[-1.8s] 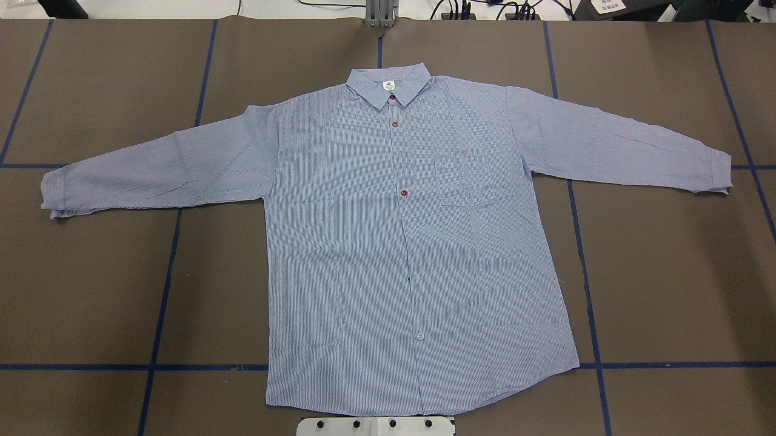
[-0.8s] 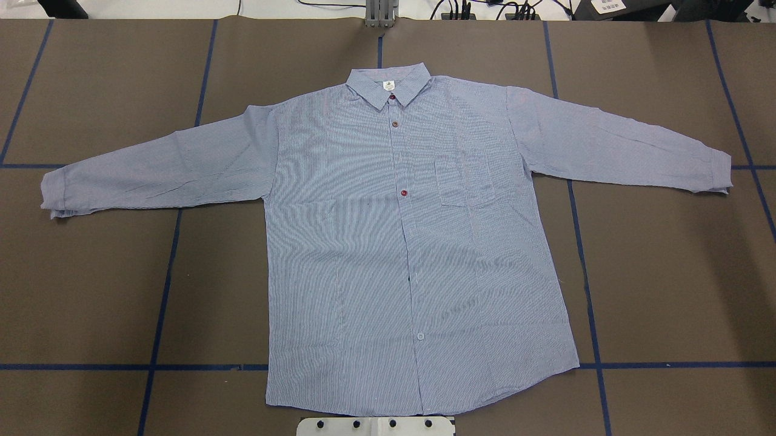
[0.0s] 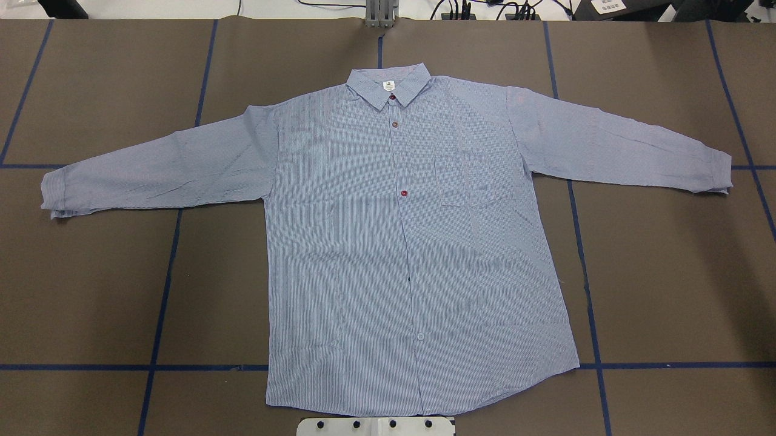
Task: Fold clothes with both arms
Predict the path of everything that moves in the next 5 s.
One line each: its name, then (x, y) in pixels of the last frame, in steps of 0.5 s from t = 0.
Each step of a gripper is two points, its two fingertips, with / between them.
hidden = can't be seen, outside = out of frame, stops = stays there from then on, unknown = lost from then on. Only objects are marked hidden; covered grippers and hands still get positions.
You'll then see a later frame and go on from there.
robot's right gripper: outside outside (732, 169)/(768, 159) (709, 182)/(743, 168) (707, 187)/(741, 169) (711, 190)/(741, 172) (712, 191)/(740, 174) (709, 192)/(735, 176) (711, 190)/(728, 180) (717, 184)/(718, 183) (707, 173)/(708, 173)

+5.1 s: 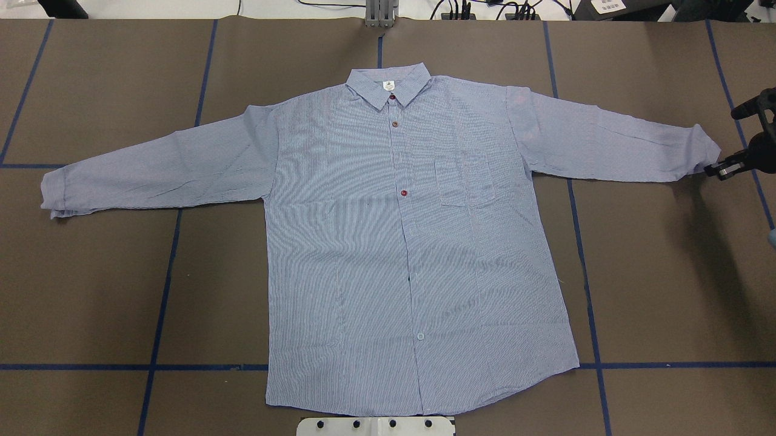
light blue striped shirt: (401, 228) (397, 228) (386, 231) (380, 234) stops
robot's right gripper: (705, 170)/(706, 170) (670, 129)/(671, 129) (542, 106)/(544, 106) (444, 100)/(446, 100) (382, 116)/(383, 116) (334, 134)/(341, 133) (304, 132)/(339, 130) (329, 124)/(374, 122) (347, 134)/(388, 142) (347, 147)/(384, 158) (348, 151)/(372, 158)

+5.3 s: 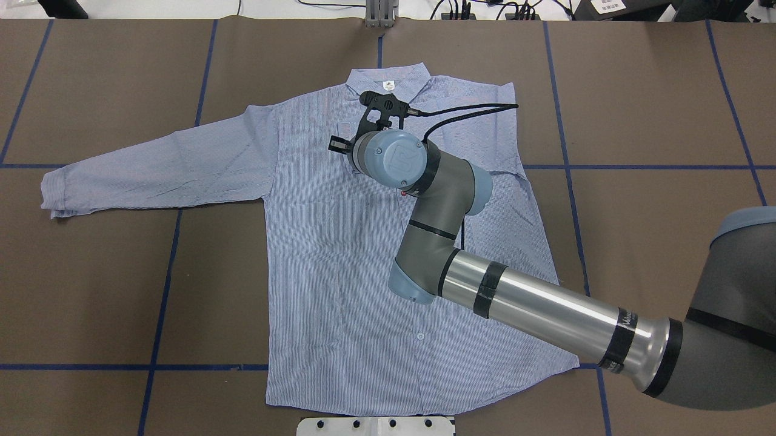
robot's left gripper: outside outside outside outside outside outside outside (0, 173)/(39, 174) (21, 193)/(57, 190) (33, 196)/(64, 192) (36, 199)/(64, 195)
robot's right gripper: (351, 151)/(355, 152) (338, 149)/(340, 149) (298, 152)/(328, 154) (285, 148)/(328, 150) (323, 135)/(371, 136) (473, 127)/(522, 119) (653, 137)/(700, 119) (745, 155)/outside stops

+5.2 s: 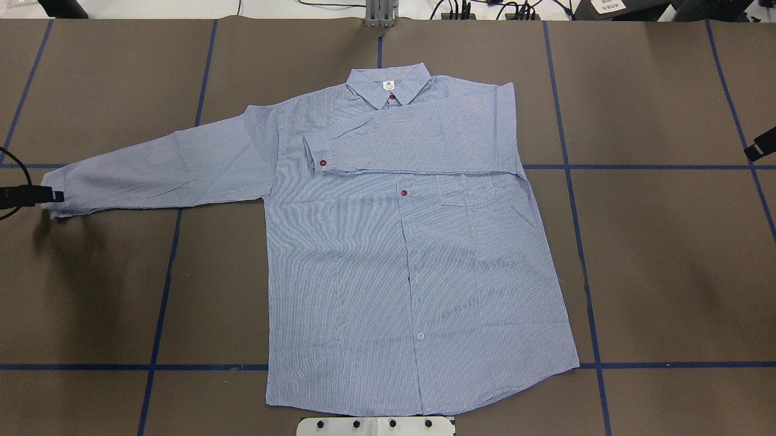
light blue striped shirt: (377, 236) (377, 236) (378, 236) (378, 236) (382, 236) (392, 238) (397, 240) (401, 242) stops
robot's left gripper: (36, 200)/(63, 197) (41, 203)/(67, 200) (52, 204)/(64, 202) (68, 199)/(69, 199) (101, 175)/(101, 175) (187, 130)/(188, 130) (308, 127)/(309, 126) (366, 102)/(367, 102) (354, 69)/(355, 68) (345, 44)/(346, 43) (371, 78)/(372, 77)

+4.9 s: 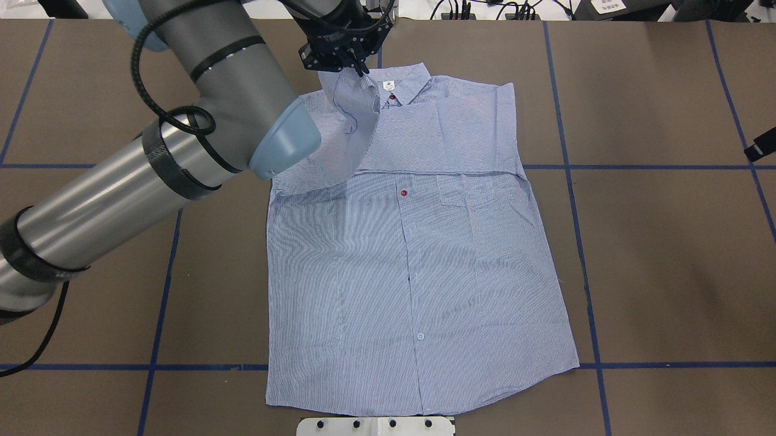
robot's left gripper: (364, 71)/(365, 71) (430, 98)/(433, 97) (452, 114)/(484, 88) (435, 126)/(479, 97) (359, 161)/(407, 143) (276, 203)/(325, 193) (234, 265)/(283, 260) (227, 325)/(274, 317) (242, 365)/(285, 350) (254, 383)/(288, 371) (262, 392)/(290, 382)
robot's right gripper: (748, 156)/outside (749, 156)/outside (749, 157)/outside (747, 155)/outside (697, 150)/(745, 139) (613, 205)/(659, 203) (564, 281)/(613, 282) (542, 312)/(592, 314) stops

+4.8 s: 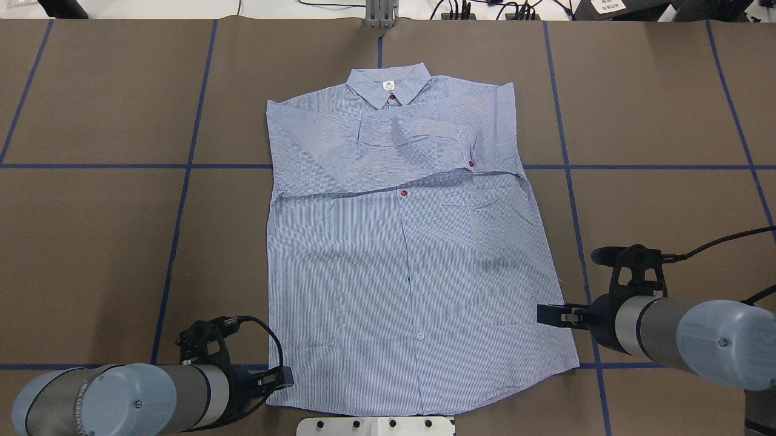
robot's left gripper: (259, 389)/(290, 378) (264, 395)/(292, 386) (265, 398)/(293, 389) (272, 399)/(295, 392) (285, 395)/(286, 395) (287, 394)/(288, 394) stops
robot's right gripper: (541, 311)/(591, 313) (541, 311)/(591, 313) (541, 311)/(591, 313) (541, 311)/(591, 313) (542, 311)/(592, 313) (559, 317)/(607, 319) (565, 330)/(607, 339) (560, 350)/(596, 359) (562, 356)/(588, 362) (563, 360)/(581, 365) (563, 362)/(577, 366)

